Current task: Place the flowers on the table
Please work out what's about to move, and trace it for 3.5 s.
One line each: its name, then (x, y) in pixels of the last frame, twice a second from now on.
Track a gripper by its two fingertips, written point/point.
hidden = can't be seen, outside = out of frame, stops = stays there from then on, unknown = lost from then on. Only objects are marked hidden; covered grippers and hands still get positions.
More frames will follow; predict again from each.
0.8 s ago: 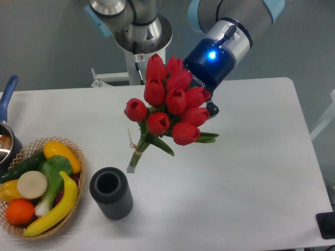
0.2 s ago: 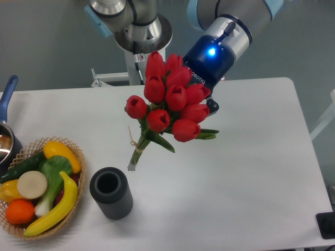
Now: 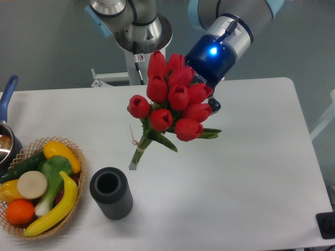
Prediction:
red tulip bouquet: (170, 107) (194, 119) (218, 130) (221, 135) (214, 141) (203, 157) (202, 170) (203, 175)
gripper: (162, 133)/(146, 120) (189, 143)/(172, 133) (221, 144)/(204, 140) (226, 135)/(211, 133) (225, 132)/(212, 132) (208, 149)/(197, 147) (207, 162)/(195, 161) (231, 161)/(201, 159)

